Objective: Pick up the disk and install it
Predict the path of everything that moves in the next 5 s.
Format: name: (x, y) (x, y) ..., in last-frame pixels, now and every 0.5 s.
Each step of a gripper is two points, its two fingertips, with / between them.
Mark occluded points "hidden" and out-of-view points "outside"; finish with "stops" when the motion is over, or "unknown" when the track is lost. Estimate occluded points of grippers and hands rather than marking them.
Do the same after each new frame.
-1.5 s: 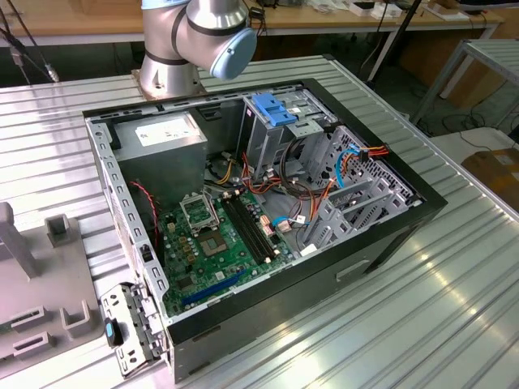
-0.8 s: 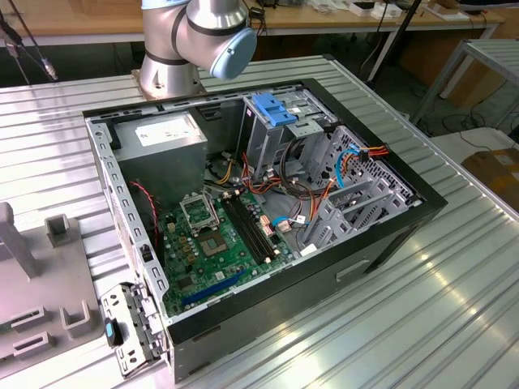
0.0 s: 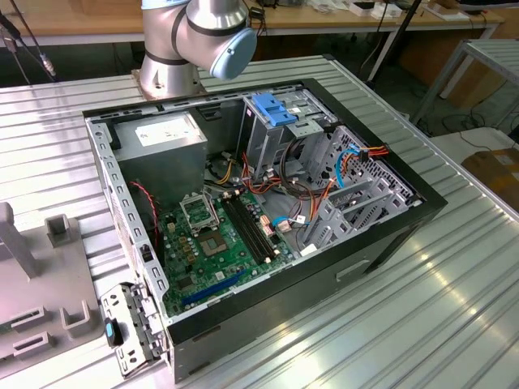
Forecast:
hard disk in blue caddy: hidden hidden hidden hidden hidden hidden hidden (0, 34) (4, 33) (10, 32) (17, 31)

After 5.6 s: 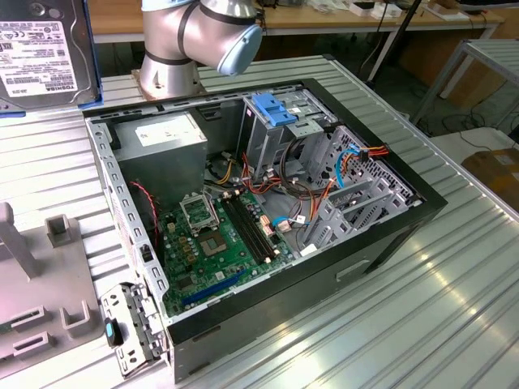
hard disk in blue caddy: (24, 29) (43, 29) (59, 28) (74, 28) (86, 27) (107, 26) (129, 25) (146, 24) (162, 24) (177, 23) (192, 22)
gripper: outside outside outside/(17, 8) outside/(38, 8) outside/(54, 7) outside/(69, 7) outside/(98, 7) outside/(119, 6) outside/(137, 6) outside/(154, 6) outside/(173, 6)

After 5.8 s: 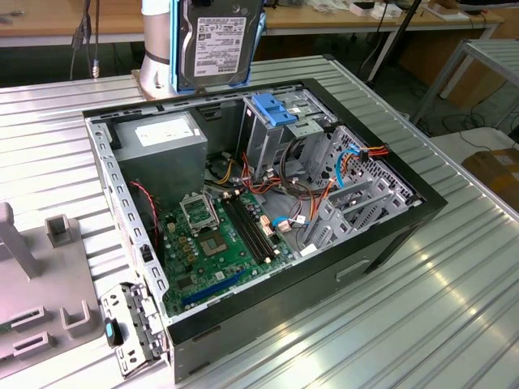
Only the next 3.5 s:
hard disk in blue caddy: (217, 21) (220, 25) (224, 30) (228, 34) (231, 38) (239, 47) (249, 58) (259, 67)
gripper: outside/(200, 5) outside/(201, 6) outside/(202, 6) outside/(202, 6) (199, 2)/(209, 14) (212, 17)/(223, 30) (224, 31)/(235, 44) (237, 44)/(249, 59)

